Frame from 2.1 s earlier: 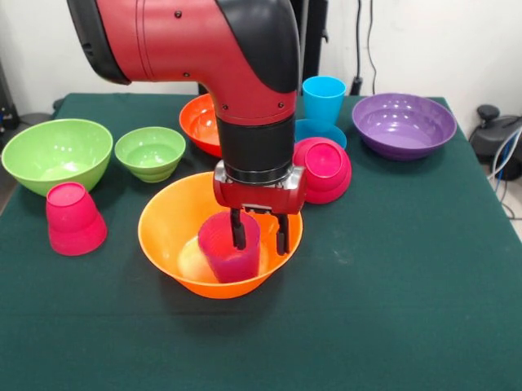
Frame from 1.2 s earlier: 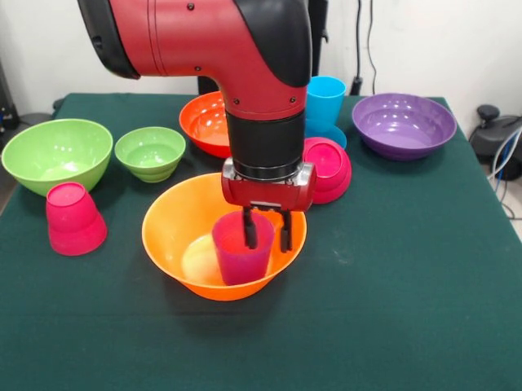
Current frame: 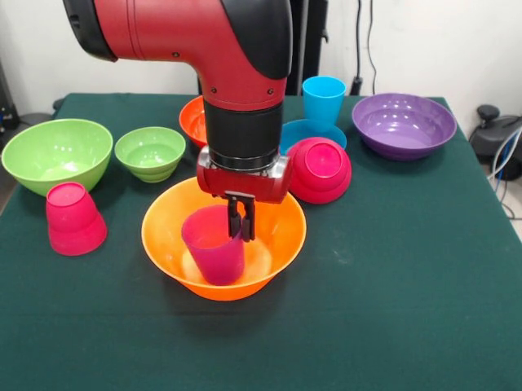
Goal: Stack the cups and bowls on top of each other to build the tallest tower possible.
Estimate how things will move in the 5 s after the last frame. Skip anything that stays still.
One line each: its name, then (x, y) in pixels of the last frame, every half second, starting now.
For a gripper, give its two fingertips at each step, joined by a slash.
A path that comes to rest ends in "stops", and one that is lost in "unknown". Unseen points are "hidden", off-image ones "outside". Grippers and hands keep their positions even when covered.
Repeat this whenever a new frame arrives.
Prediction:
translucent magenta cup: (214, 244) (210, 239) (212, 234) (221, 235) (227, 229) (228, 221) (227, 231) (223, 231) stops
gripper: (249, 242)/(249, 242) (241, 235)/(241, 235) (243, 229)/(239, 228) (253, 229)/(248, 228) (258, 232)/(258, 232) (254, 195)/(251, 195) (256, 176)/(222, 170) (250, 174)/(217, 168) (237, 142)/(202, 135) (177, 105)/(142, 95) (132, 135)/(99, 124)

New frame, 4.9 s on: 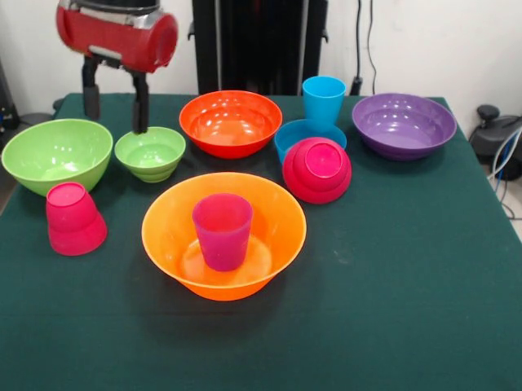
translucent magenta cup: (223, 231) (223, 231) (223, 231) (223, 231) (225, 222) (226, 218) stops
large orange bowl: (223, 235) (223, 235) (223, 235) (223, 235) (226, 226) (227, 222) stops
gripper: (138, 129)/(104, 118) (126, 168)/(96, 159) (178, 165)/(149, 158) (216, 175)/(187, 169) (218, 175)/(192, 170) (201, 146)/(175, 139) (179, 129)/(154, 122) (172, 143)/(147, 137) (178, 158)/(161, 155) (173, 162)/(173, 162) (180, 164)/(180, 164)

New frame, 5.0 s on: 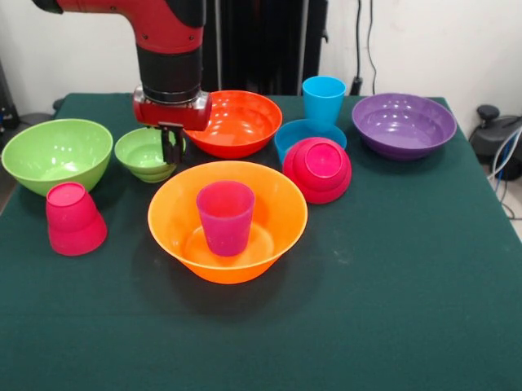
small green bowl: (150, 154) (148, 149) (147, 147) (147, 147) (147, 147) (146, 146) (145, 143) (143, 140) (150, 140) (171, 143) (178, 151)
shallow red bowl: (231, 124) (231, 124) (231, 124) (231, 124) (231, 124) (231, 124) (231, 124) (231, 124) (232, 123) (245, 121) (252, 120)
small blue bowl: (310, 144) (310, 144) (310, 144) (310, 144) (310, 144) (310, 144) (310, 144) (310, 144) (311, 144) (319, 147) (331, 152)
small pink bowl: (317, 170) (317, 170) (317, 170) (317, 170) (317, 170) (317, 170) (317, 170) (317, 170) (318, 170) (322, 170) (328, 170)
gripper: (179, 164)/(179, 164) (198, 167)/(172, 165) (196, 166)/(170, 164) (188, 161)/(162, 157) (191, 162)/(164, 159) (208, 169)/(183, 168) (212, 165)/(187, 163) (188, 133)/(162, 129) (171, 116)/(145, 112) (235, 149)/(212, 150) (228, 137)/(219, 138)

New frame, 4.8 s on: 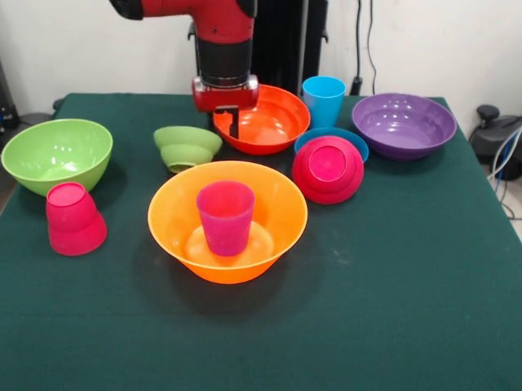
small green bowl: (188, 148) (165, 156) (149, 164) (145, 170) stops
shallow red bowl: (261, 119) (238, 122) (203, 113) (146, 65) (99, 0) hidden hidden (198, 24) (146, 49) (142, 79) (201, 107)
gripper: (235, 144)/(224, 145) (207, 131)/(202, 131) (168, 108)/(168, 108) (102, 61)/(102, 61) outside outside outside (88, 0)/(88, 0) (42, 25)/(42, 25) (20, 49)/(20, 49) (111, 110)/(111, 110)

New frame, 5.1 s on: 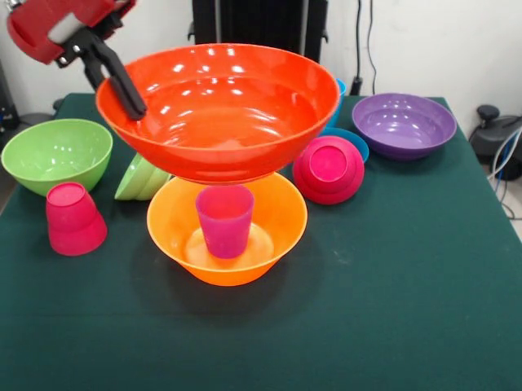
shallow red bowl: (218, 112) (251, 104) (232, 70) (190, 60) (174, 87) (188, 91) (197, 81) (196, 46) (178, 17) (160, 0) (153, 86)
gripper: (123, 113)/(123, 113) (170, 117)/(170, 117) (159, 75)/(159, 75) (121, 61)/(121, 61) (112, 81)/(112, 81) (127, 84)/(127, 84) (139, 73)/(139, 73) (140, 32)/(140, 32) outside outside (103, 59)/(103, 59)

